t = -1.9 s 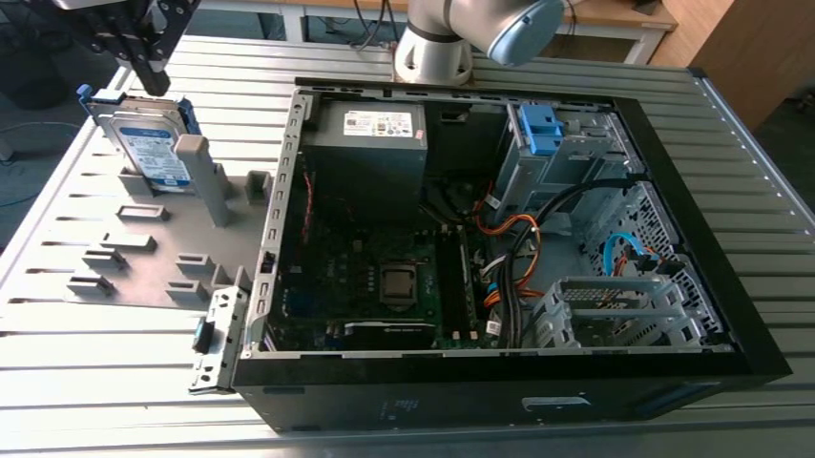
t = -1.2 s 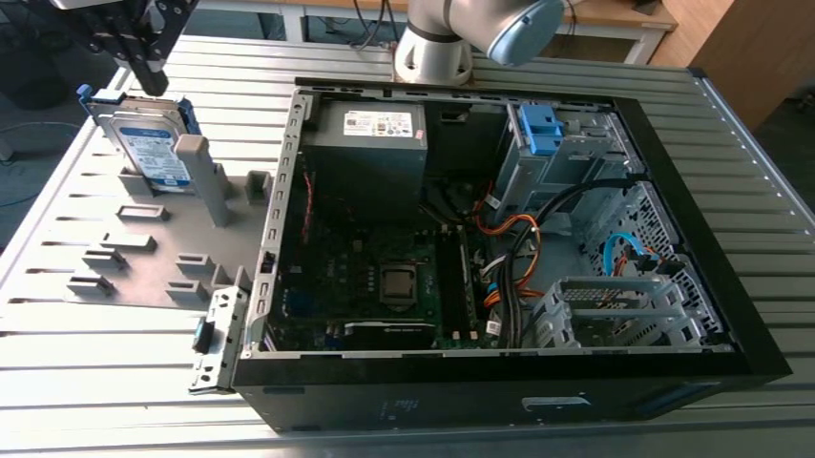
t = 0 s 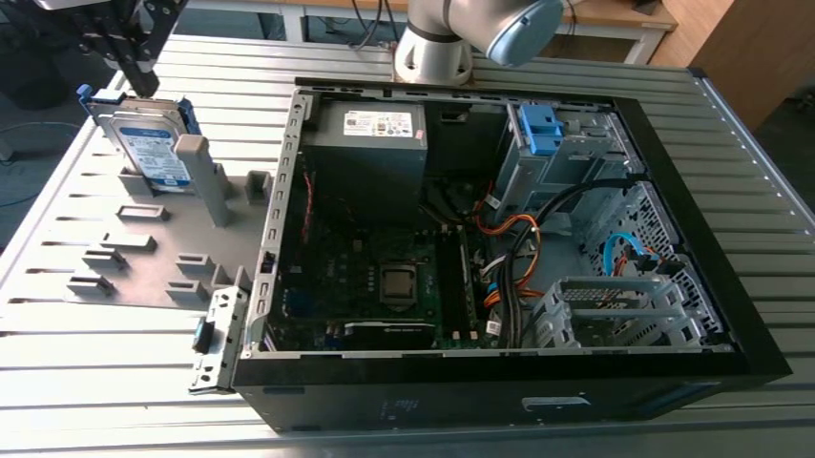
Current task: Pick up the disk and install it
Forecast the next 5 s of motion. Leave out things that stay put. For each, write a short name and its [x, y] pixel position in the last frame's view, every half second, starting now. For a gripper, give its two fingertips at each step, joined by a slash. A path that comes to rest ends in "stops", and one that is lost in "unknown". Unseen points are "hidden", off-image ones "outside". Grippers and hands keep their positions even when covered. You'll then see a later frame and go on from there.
gripper: [156, 95]/[156, 95] [156, 95]/[155, 95] [148, 96]/[147, 95] [147, 96]/[146, 96] [146, 98]/[146, 98] [145, 99]/[144, 99] [143, 100]/[143, 100] stops

